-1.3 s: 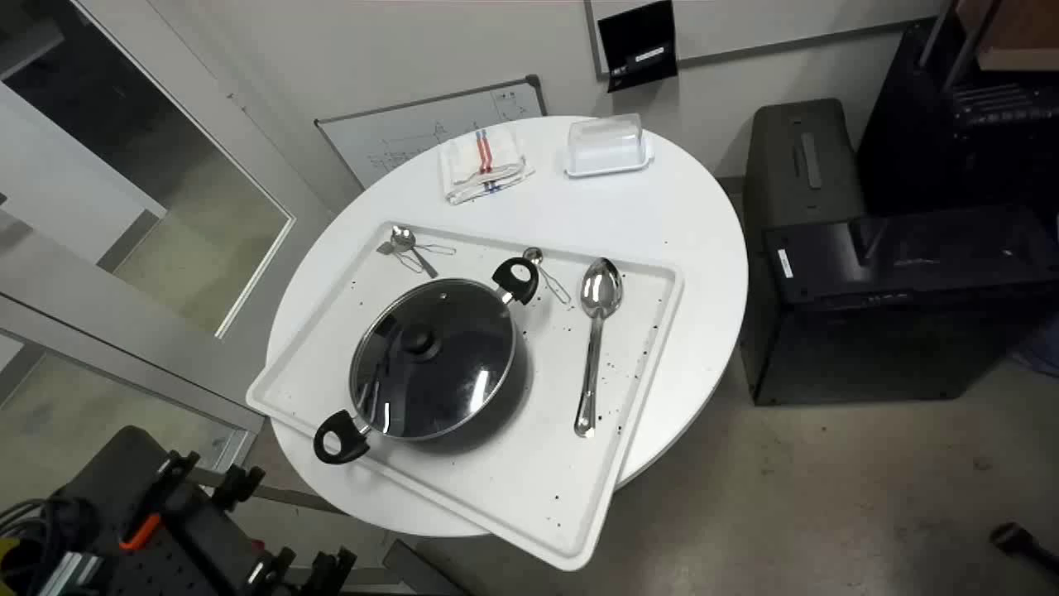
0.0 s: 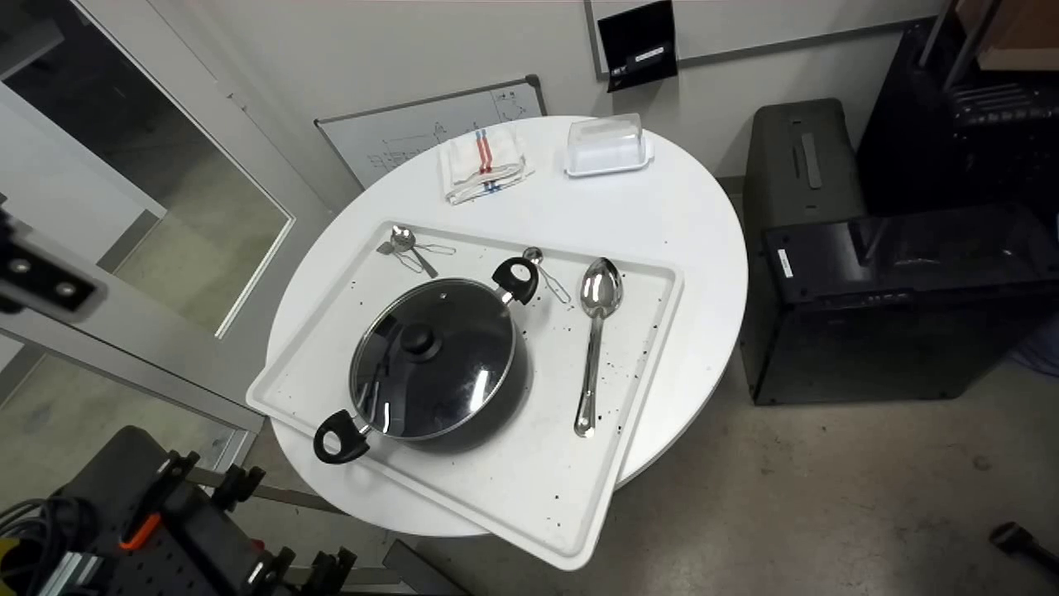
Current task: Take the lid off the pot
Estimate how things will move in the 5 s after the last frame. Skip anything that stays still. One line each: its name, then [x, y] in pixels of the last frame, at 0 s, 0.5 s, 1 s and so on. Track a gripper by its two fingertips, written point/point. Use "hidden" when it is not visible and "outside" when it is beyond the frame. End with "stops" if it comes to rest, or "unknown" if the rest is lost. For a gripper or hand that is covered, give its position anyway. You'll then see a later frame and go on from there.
glass lid with black knob: [434, 359] [434, 359] [434, 359] [434, 359] [434, 359] [434, 359] [434, 359] [436, 358] [441, 359] [445, 343] [447, 317]
gripper: [91, 306]/[36, 302] [264, 270]/[183, 284] [347, 290]/[271, 308] [400, 291]/[333, 311] [428, 312]/[366, 329] [443, 328]/[382, 344] [449, 329]/[389, 348] [443, 333]/[407, 345] [442, 334]/[412, 344] [455, 338]/[423, 348] [457, 306]/[426, 318]

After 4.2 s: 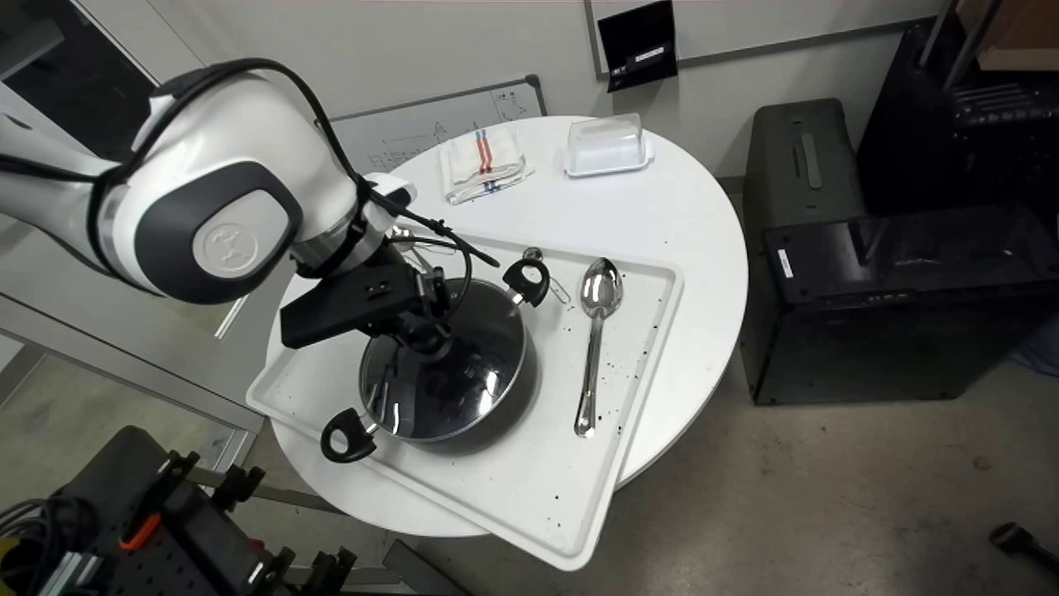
glass lid with black knob: [444, 359] [446, 333] [448, 306] [409, 261] [364, 253] [360, 275] [355, 296] [352, 318] [365, 333] [372, 339] [374, 343]
gripper: [447, 335]/[416, 346] [459, 333]/[427, 343] [447, 283]/[417, 296] [407, 235]/[379, 253] [363, 227]/[337, 246] [342, 236]/[317, 255] [338, 261]/[316, 280] [350, 293]/[330, 313] [362, 308]/[344, 329] [370, 316]/[353, 337] [372, 313]/[347, 341]

